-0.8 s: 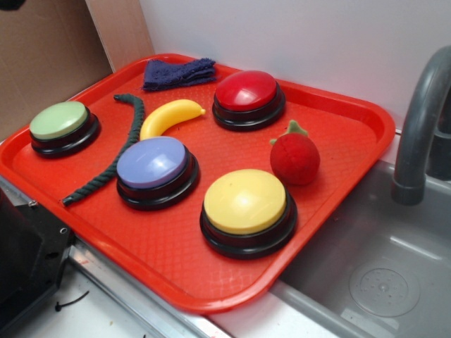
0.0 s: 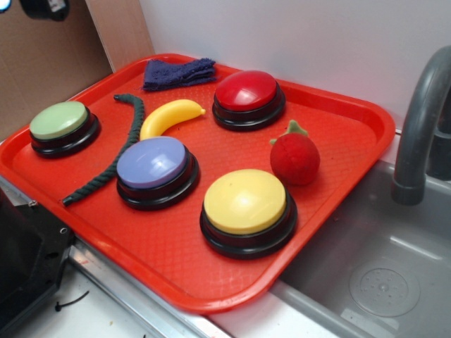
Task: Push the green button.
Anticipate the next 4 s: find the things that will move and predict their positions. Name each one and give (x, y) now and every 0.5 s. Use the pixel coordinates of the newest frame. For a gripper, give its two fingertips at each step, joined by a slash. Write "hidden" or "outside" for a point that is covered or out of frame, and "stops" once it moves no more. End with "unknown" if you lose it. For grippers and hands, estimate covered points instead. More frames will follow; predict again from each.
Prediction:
robot's right gripper: (13, 10)/(60, 16) (17, 56)/(69, 55) (32, 86)/(80, 87) (44, 107)/(89, 109) (46, 111)/(90, 112) (39, 103)/(83, 105) (30, 84)/(75, 86) (25, 74)/(70, 76) (20, 64)/(65, 64)

